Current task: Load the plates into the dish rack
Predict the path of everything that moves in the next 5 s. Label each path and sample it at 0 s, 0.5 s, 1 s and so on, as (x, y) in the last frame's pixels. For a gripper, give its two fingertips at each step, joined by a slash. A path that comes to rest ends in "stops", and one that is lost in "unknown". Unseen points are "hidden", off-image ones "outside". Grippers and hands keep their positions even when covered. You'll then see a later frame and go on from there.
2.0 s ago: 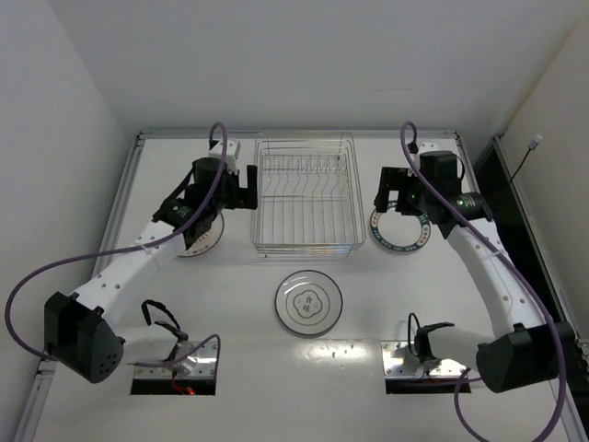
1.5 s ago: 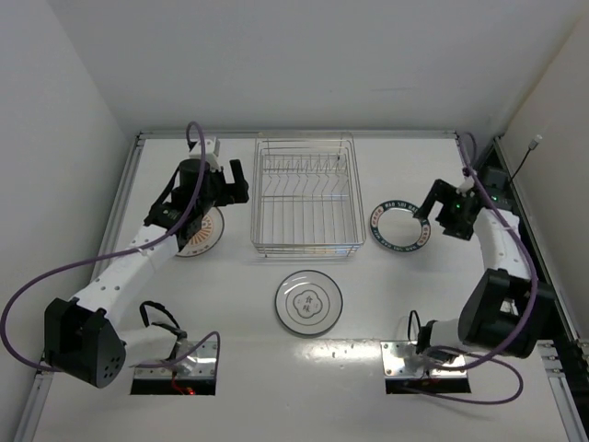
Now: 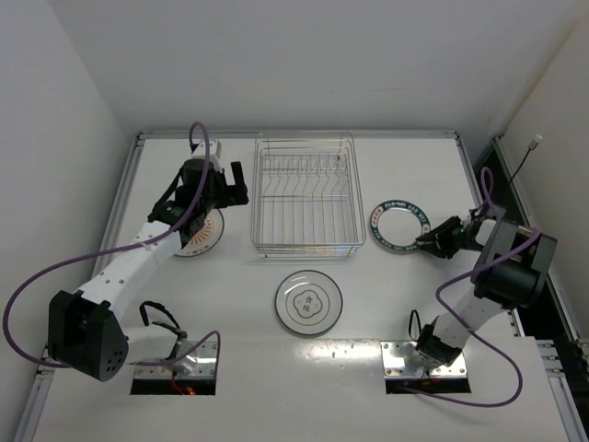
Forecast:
green-rimmed plate: (400, 227) (395, 220) (402, 218) (410, 208) (405, 194) (387, 166) (362, 153) (355, 157) (344, 159) (341, 166) (343, 167)
robot's left gripper: (212, 189)/(245, 187) (210, 190)/(244, 188) (210, 191)/(244, 188) (209, 192)/(243, 190) (209, 192)/(243, 189) (209, 192)/(243, 189) (209, 193)/(243, 190) (209, 193)/(243, 190) (208, 191)/(242, 188) (207, 205)/(240, 196) (207, 206)/(240, 196)
robot's right gripper: (418, 239)/(421, 246) (417, 236)/(418, 238) (427, 225)/(428, 226) (432, 208)/(434, 210) (438, 188)/(440, 189) (423, 150)/(426, 151) (383, 144)/(386, 144) (374, 144)/(377, 144) (354, 150)/(357, 150) (341, 170)/(351, 169) (354, 199)/(390, 199)

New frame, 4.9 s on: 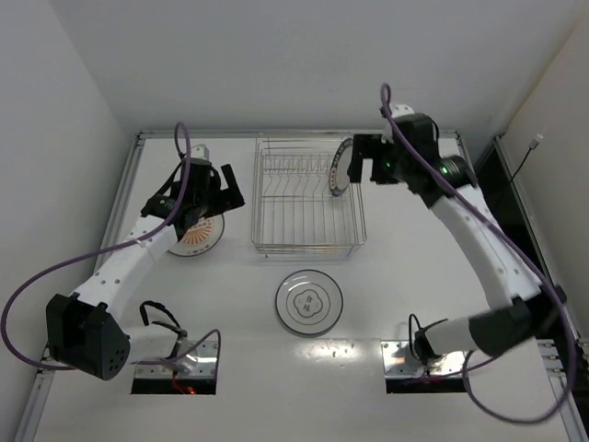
robot's left gripper: (209, 208)/(241, 198) (211, 220)/(241, 209) (213, 236)/(242, 223) (210, 238)/(239, 228) (208, 242)/(238, 233) (208, 243)/(238, 234) (216, 250)/(245, 244) (237, 283)/(263, 279) (255, 307)/(281, 304) (273, 318)/(282, 317) (281, 318)/(283, 318)
robot's right gripper: (349, 172)/(387, 171) (342, 285)/(369, 297) (337, 288)/(358, 301) (334, 282)/(352, 292) (327, 284)/(345, 294) (323, 285)/(333, 290) (331, 290)/(355, 301) (332, 296)/(349, 310) (321, 293)/(337, 302) (322, 291)/(338, 300) (324, 288)/(339, 298)

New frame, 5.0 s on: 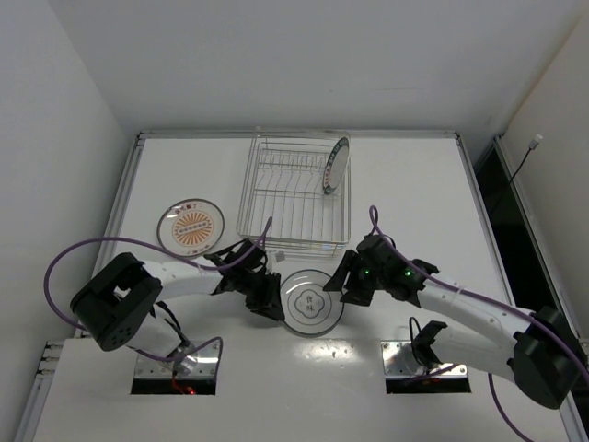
white plate with black emblem: (310, 302) (310, 302) (314, 303) (321, 295) (328, 270) (318, 252) (314, 245) (312, 237) (311, 228) (310, 225) (308, 211)
robot's left gripper: (280, 318)/(284, 318) (276, 311)/(292, 309) (279, 309)/(287, 307) (295, 306)/(296, 305) (298, 276)/(299, 276) (287, 255)/(289, 254) (283, 249)/(284, 248) (283, 245)/(285, 244) (276, 232)/(277, 232) (277, 234)/(278, 233) (275, 245)/(278, 244)
robot's right gripper: (324, 289)/(340, 298) (325, 289)/(340, 298) (328, 289)/(343, 299) (332, 290)/(347, 300) (339, 271)/(351, 276) (338, 268)/(350, 272) (332, 258)/(344, 260) (329, 250)/(338, 250) (340, 248)/(350, 248) (334, 239)/(339, 240) (334, 234)/(337, 235)

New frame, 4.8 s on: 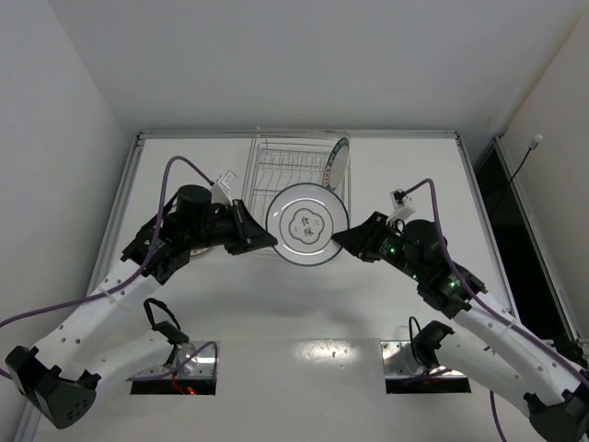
white plate with black emblem: (307, 225) (308, 196) (320, 171) (331, 155) (327, 158) (322, 167) (327, 167) stops
orange sunburst plate: (190, 227) (190, 227) (190, 227) (190, 227) (190, 227) (190, 227) (190, 227) (190, 227) (190, 227) (191, 226) (186, 208)
robot's left gripper: (276, 241)/(277, 240) (265, 250)/(281, 245) (231, 241)/(265, 236) (196, 236)/(234, 234) (194, 232)/(232, 229) (192, 231)/(229, 228) (182, 242)/(219, 235) (162, 256)/(185, 232) (180, 265)/(189, 238) (185, 252)/(186, 240) (179, 238)/(180, 236)
robot's right gripper: (334, 235)/(337, 236) (337, 207)/(340, 207) (348, 160)/(352, 160) (354, 144)/(357, 144) (345, 150)/(348, 149) (336, 158)/(339, 158) (328, 172)/(356, 170) (327, 184)/(358, 180) (326, 187)/(357, 180) (335, 169)/(370, 160) (338, 173)/(371, 165)

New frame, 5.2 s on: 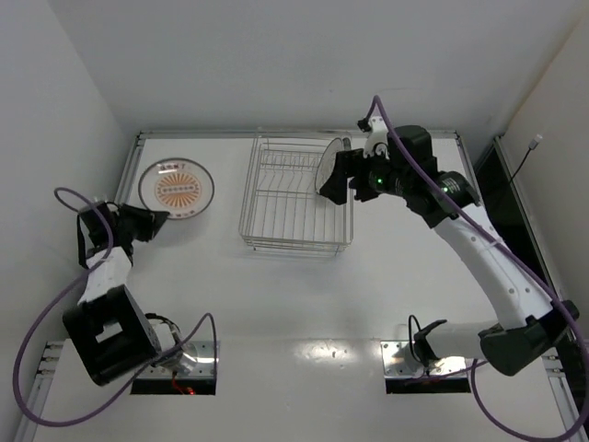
orange sunburst plate: (176, 189) (221, 173) (268, 179) (287, 180) (322, 143) (331, 137) (329, 150) (326, 156) (327, 150) (326, 148) (317, 162)
robot's left gripper: (168, 216)/(169, 214) (203, 193)/(204, 192) (247, 204)/(248, 203) (260, 209)/(268, 201) (217, 212)/(237, 205) (194, 228)/(218, 222) stops
robot's right gripper: (323, 190)/(350, 183) (301, 189)/(316, 192) (291, 181)/(303, 186) (298, 182)/(300, 183) (336, 142)/(339, 144) (338, 143)/(342, 144) (343, 149)/(347, 149) (339, 156)/(343, 156) (344, 140)/(349, 140) (339, 142)/(344, 142) (328, 159)/(332, 159)

